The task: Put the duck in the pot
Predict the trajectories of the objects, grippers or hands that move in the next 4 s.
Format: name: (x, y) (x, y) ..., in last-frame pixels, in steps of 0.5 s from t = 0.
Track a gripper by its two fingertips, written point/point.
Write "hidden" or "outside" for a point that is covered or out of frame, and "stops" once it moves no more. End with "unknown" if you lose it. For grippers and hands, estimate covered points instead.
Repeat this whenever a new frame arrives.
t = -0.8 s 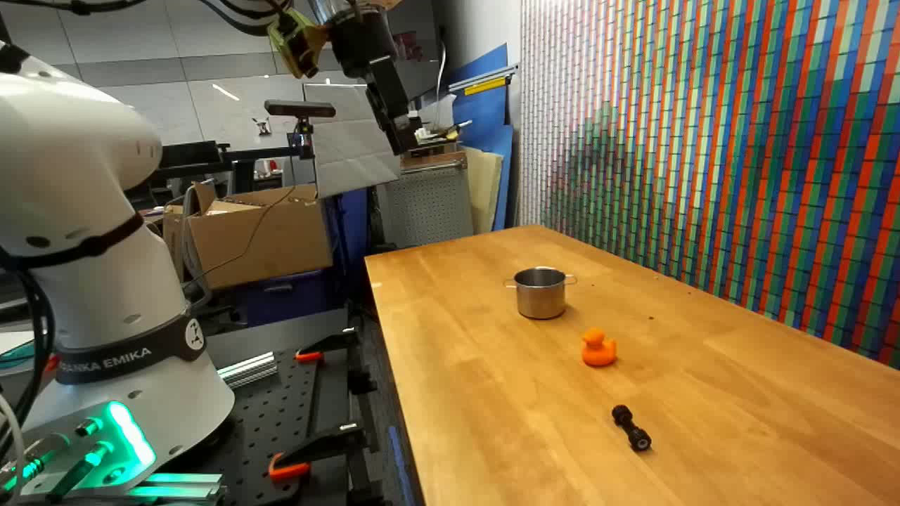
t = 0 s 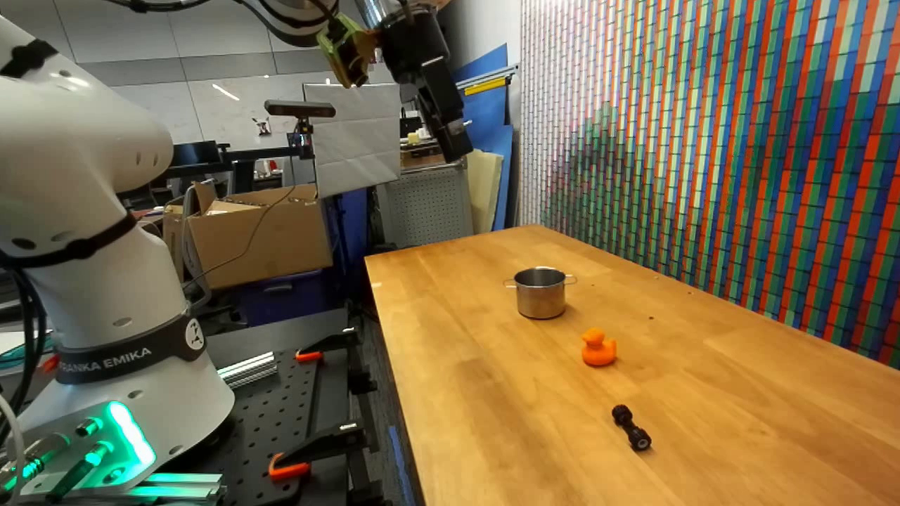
orange rubber duck: (599, 349) (599, 349) (599, 349) (599, 349) (599, 349) (595, 326) (577, 264) (548, 246) (539, 288)
gripper: (466, 153)/(455, 161) (549, 200)/(532, 199) (568, 282)/(550, 268) (613, 341)/(590, 322) (612, 371)/(596, 351) (606, 357)/(598, 345) (587, 283)/(580, 274) (556, 258)/(550, 251) (541, 262)/(534, 252)

